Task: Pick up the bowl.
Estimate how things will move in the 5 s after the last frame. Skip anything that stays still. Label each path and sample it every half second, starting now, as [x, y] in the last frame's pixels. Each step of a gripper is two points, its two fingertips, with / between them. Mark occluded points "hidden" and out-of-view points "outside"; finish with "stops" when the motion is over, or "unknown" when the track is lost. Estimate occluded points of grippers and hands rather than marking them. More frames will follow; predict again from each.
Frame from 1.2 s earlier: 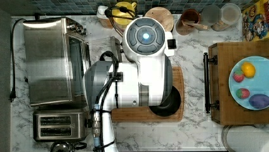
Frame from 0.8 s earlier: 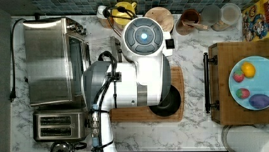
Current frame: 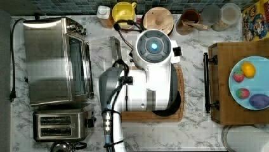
gripper: [149, 65]/[146, 63] [171, 81]/[167, 78] [185, 97]/[175, 90] [185, 96]/[175, 90] [192, 104]/[181, 99] [198, 108]/[188, 103] [191, 110]/[181, 106] [188, 112]/[179, 107] [188, 107]/[179, 103] [181, 108]/[175, 105] [181, 104]/[178, 102]

